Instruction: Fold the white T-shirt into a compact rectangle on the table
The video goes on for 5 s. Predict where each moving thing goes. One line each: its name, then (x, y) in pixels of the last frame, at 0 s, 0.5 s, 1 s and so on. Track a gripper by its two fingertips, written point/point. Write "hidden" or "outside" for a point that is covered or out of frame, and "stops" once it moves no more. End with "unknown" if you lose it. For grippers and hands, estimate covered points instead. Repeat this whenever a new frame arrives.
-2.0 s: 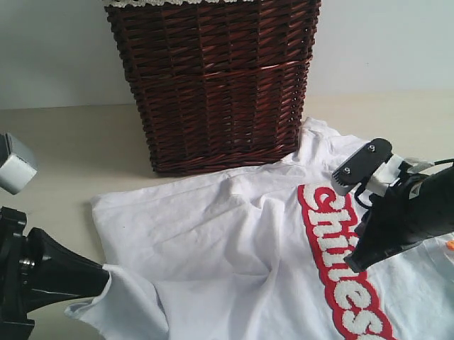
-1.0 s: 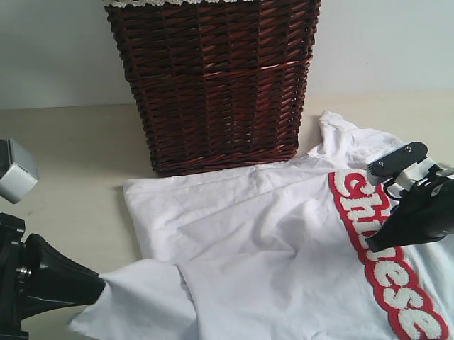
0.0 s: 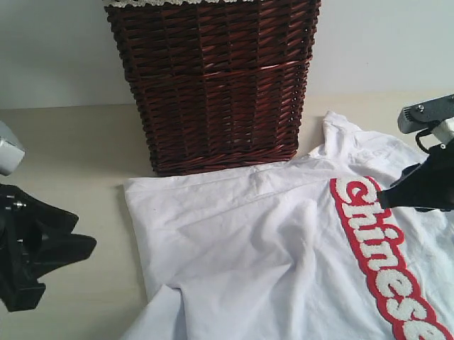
robot's left gripper: (74, 222)/(94, 249) (66, 218)/(92, 242) (1, 52)/(16, 56) outside outside (38, 168)/(40, 168) (81, 261)/(82, 261) (95, 225)/(129, 218) (151, 218)/(173, 216) (126, 207)/(150, 206) (155, 232)/(157, 232)
robot's right gripper: (389, 194)/(409, 188) (332, 214)/(344, 196) (434, 9)/(438, 9) outside outside outside outside stops

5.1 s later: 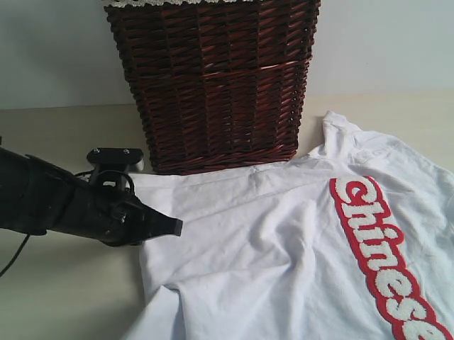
white T-shirt with red lettering: (304, 251) (304, 251) (304, 252) (304, 252) (305, 252) (306, 252) (306, 251) (304, 245) (318, 255) (320, 257) (326, 259)
robot's left gripper: (154, 231)/(155, 231) (184, 231)/(185, 232) (226, 257)/(231, 295) (147, 115)/(184, 142) (84, 206)/(117, 221) (142, 207)/(160, 235) (146, 215)/(159, 235) (141, 169)/(141, 172) (266, 245)/(267, 249) (291, 256)/(297, 273) (192, 167)/(206, 187)

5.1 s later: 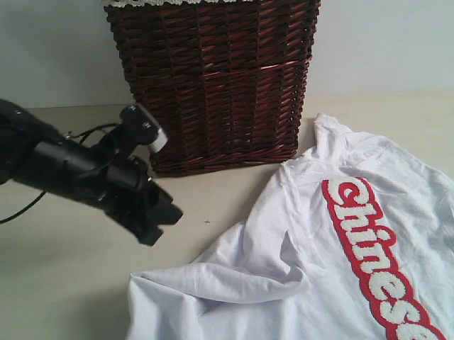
white T-shirt with red lettering: (328, 260) (328, 260) (331, 260) (336, 262) (336, 263) (336, 263) (336, 263) (336, 263) (325, 263) (271, 263) (216, 262)
robot's left gripper: (174, 201)/(185, 217) (175, 308)/(173, 330) (171, 253)/(176, 274) outside (164, 277)/(165, 302) (164, 307)/(160, 335) (169, 326)/outside (175, 306)/outside (174, 315)/(174, 320) (99, 249)/(103, 249) (11, 217)/(15, 214)

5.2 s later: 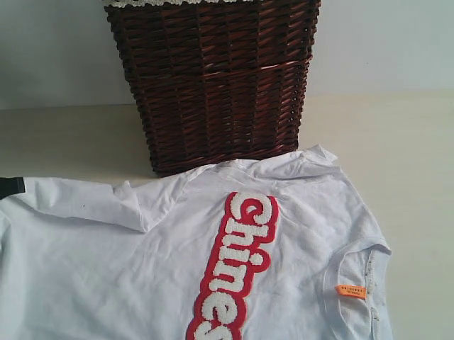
white T-shirt with red lettering: (194, 262) (177, 255) (181, 259) (185, 263) (186, 263) (186, 263) (196, 265) (226, 270) (248, 272) (259, 273) (268, 273)
robot's left gripper: outside outside outside outside/(5, 136) (121, 216)/(136, 263) (178, 279)/(178, 280) outside (303, 248)/(303, 248) (272, 331)/(272, 331) (349, 273)/(349, 274) (201, 182)/(201, 184)

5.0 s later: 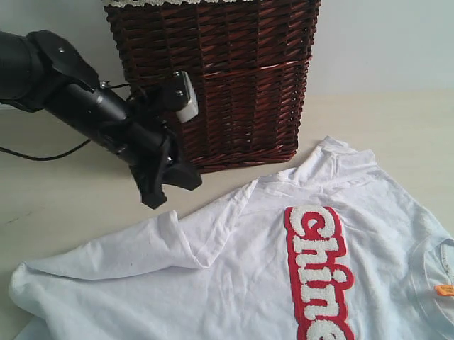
white T-shirt with red lettering: (268, 273) (268, 273) (268, 273) (263, 271) (253, 266) (244, 261) (240, 262) stops
robot's left gripper: (201, 182)/(201, 184) (193, 192)/(183, 211) (176, 225)/(156, 248) (166, 212)/(165, 214) (124, 168)/(125, 169) (126, 120)/(135, 145) (70, 189)/(77, 201) outside outside outside outside

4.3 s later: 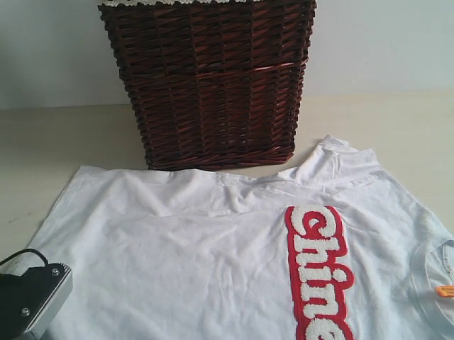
robot's left gripper: outside outside outside (71, 307)/(71, 307) (52, 252)/(42, 326) (25, 292)/outside (26, 294)/outside (39, 287)/(26, 327) (45, 256)/(27, 330) (27, 277)/outside (27, 279)/outside

